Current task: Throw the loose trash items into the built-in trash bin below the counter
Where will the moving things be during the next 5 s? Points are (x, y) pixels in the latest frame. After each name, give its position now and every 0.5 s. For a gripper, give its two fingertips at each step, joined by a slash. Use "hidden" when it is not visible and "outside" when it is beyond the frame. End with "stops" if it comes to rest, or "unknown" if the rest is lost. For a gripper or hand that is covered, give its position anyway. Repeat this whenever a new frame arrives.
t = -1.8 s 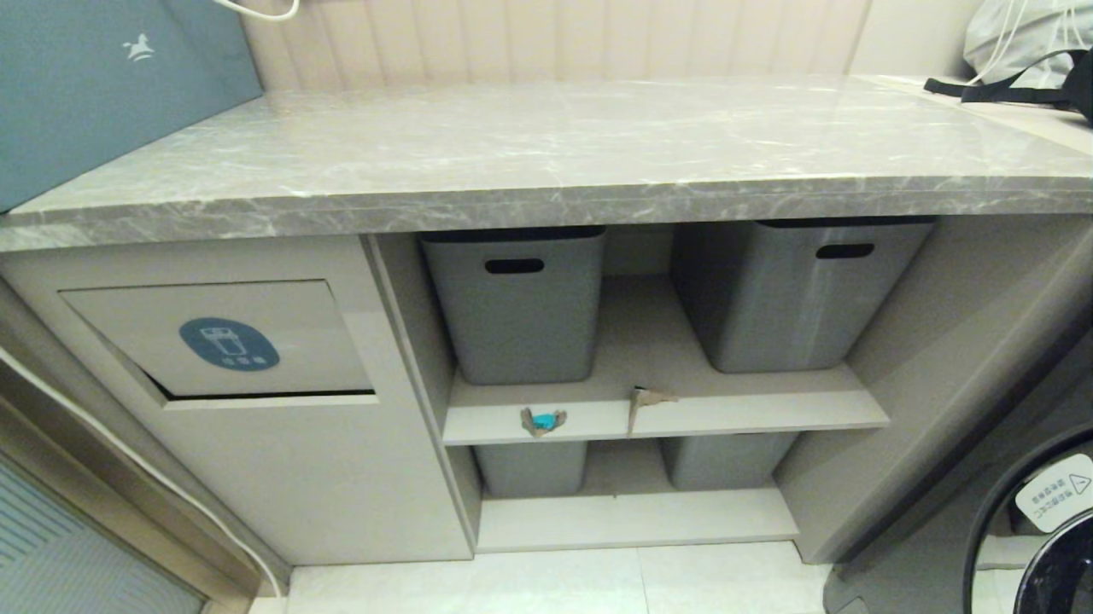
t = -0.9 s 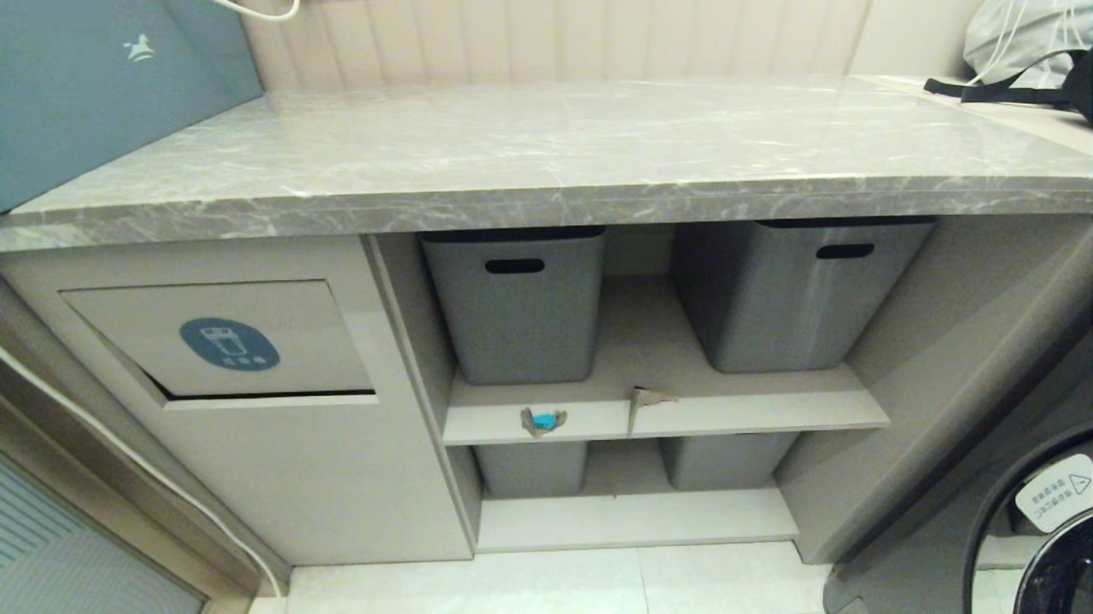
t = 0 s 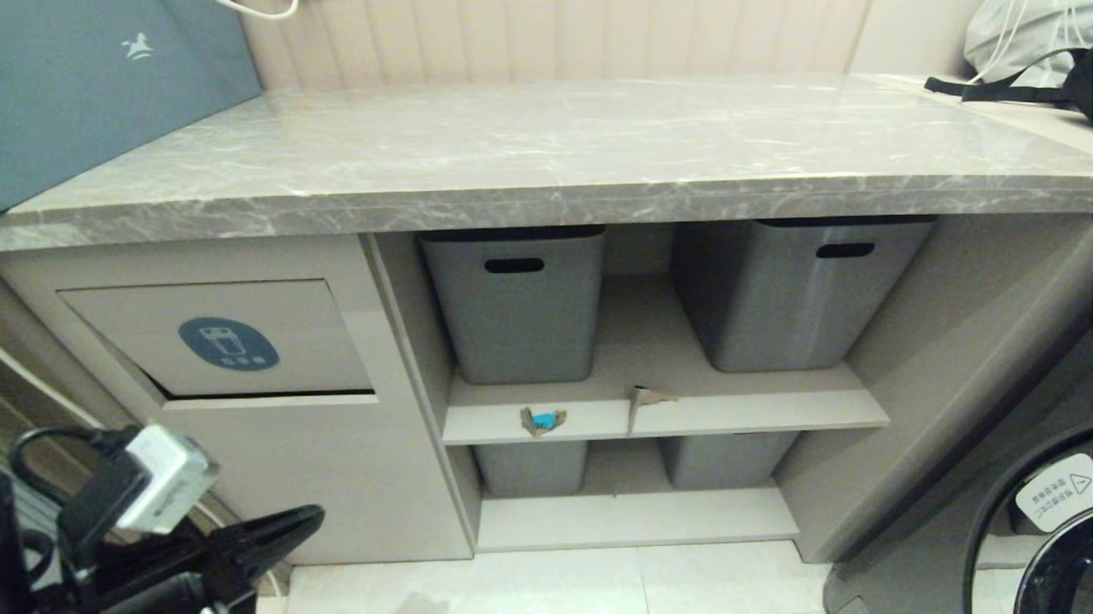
robot's left gripper: (318, 504)/(320, 506) (398, 482)/(401, 484) (473, 452)/(475, 453) (493, 453)/(507, 461) (479, 448)/(524, 473) (483, 432)/(539, 456) (484, 427)/(544, 450) (494, 422)/(554, 444) (504, 416)/(562, 439) stops

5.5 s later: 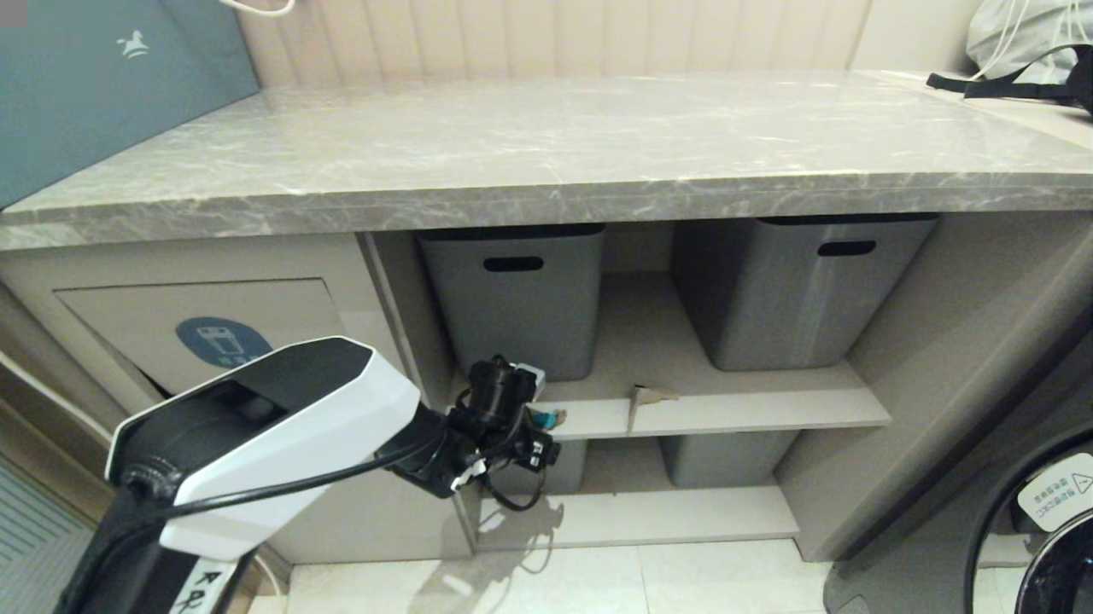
blue and brown cardboard scrap: (543, 421) (543, 421) (545, 420) (548, 419) (541, 411) (460, 440) (380, 469) (218, 446) (165, 423) (196, 414) (237, 389)
robot's left gripper: (506, 418)/(563, 443) (504, 418)/(561, 443) (518, 416)/(552, 430) (536, 422)/(537, 423) (525, 411)/(527, 412) (490, 414)/(493, 415) (366, 466)/(369, 468) (175, 459)/(179, 459) (121, 448)/(125, 448) (168, 427)/(171, 426) (215, 398)/(218, 398)

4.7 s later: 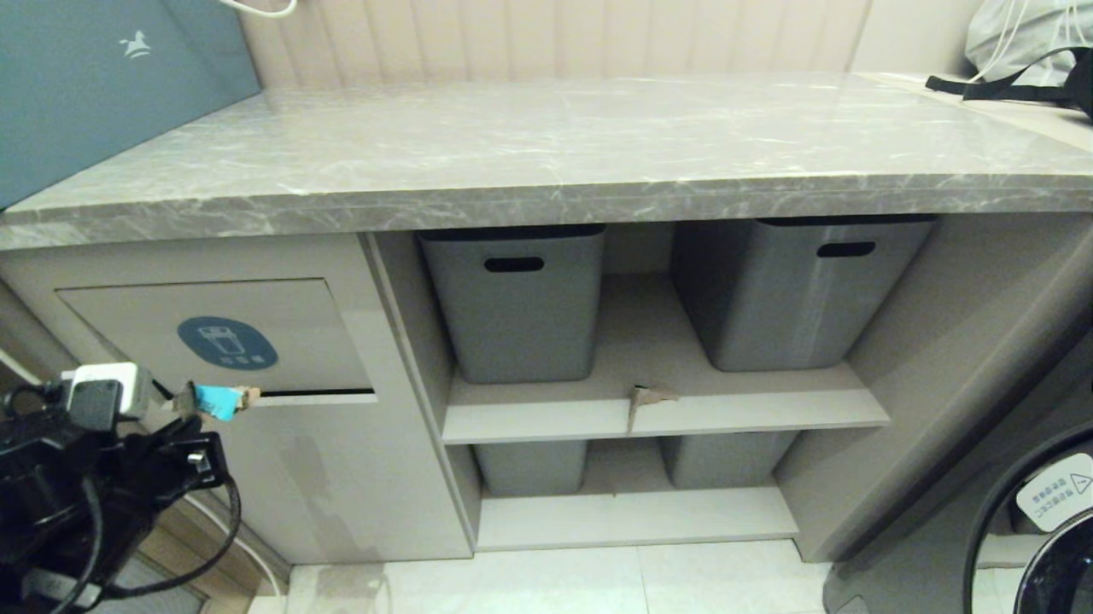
blue and brown cardboard scrap: (217, 403) (255, 377) (275, 362) (285, 351) hidden hidden hidden hidden hidden hidden hidden
trash bin flap with blue label: (222, 339) (222, 338) (226, 326) (229, 316) (228, 320) (227, 321) (224, 328) (222, 333) stops
robot's left gripper: (191, 419)/(195, 418) (234, 391)/(237, 391) (260, 374)/(263, 374) (272, 362)/(275, 361) (265, 358)/(284, 357) (245, 353)/(301, 350) (231, 350)/(290, 347) (249, 371)/(252, 371) (328, 412)/(331, 413) (435, 432)/(438, 434) (550, 408)/(552, 410)

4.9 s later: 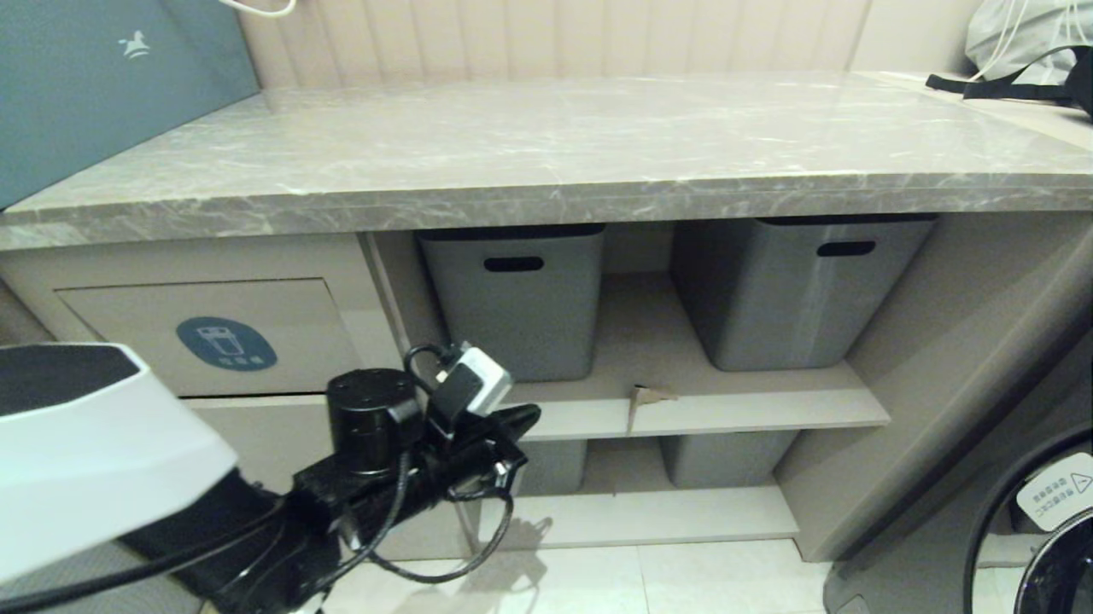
brown cardboard scrap: (647, 401) (647, 401) (647, 401) (647, 401) (647, 401) (647, 399) (651, 399) (617, 399) (425, 399) (245, 382) (204, 375)
robot's left gripper: (536, 408)/(538, 410) (597, 407)/(620, 427) (615, 394)/(659, 432) (618, 385)/(667, 426) (613, 377)/(663, 417) (624, 384)/(650, 404) (634, 393)/(635, 394) (595, 392)/(597, 393) (393, 414)/(396, 415) (180, 400)/(185, 401) (154, 401)/(158, 401)

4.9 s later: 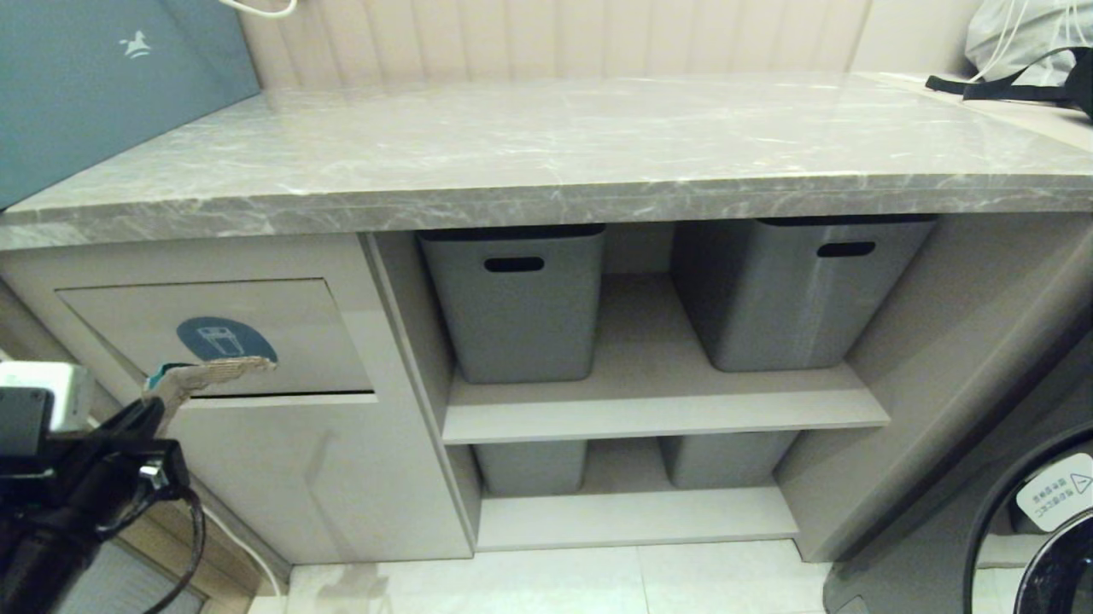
brown cardboard scrap: (202, 377) (224, 365) (260, 362) (277, 352) (286, 347) (287, 345) hidden hidden hidden hidden hidden
trash bin flap with blue label: (222, 339) (222, 339) (224, 333) (228, 320) (231, 315) (230, 313) (227, 320) (225, 327) (219, 341) stops
robot's left gripper: (151, 402)/(155, 402) (186, 383)/(190, 383) (228, 370)/(231, 370) (251, 359)/(254, 359) (260, 356)/(263, 355) (260, 352)/(264, 352) (237, 342)/(290, 340) (210, 343)/(289, 342) (227, 376)/(249, 378) (226, 405)/(230, 405) (231, 486)/(234, 487)

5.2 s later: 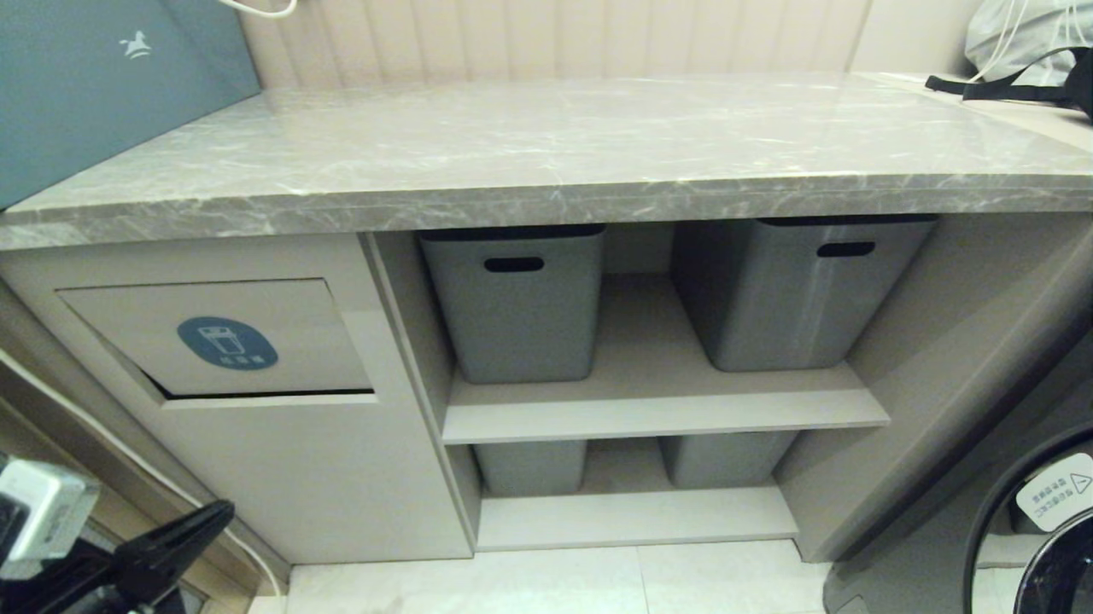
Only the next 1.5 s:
robot's left gripper: (225, 501)/(228, 502) (119, 576)/(123, 577) outside outside

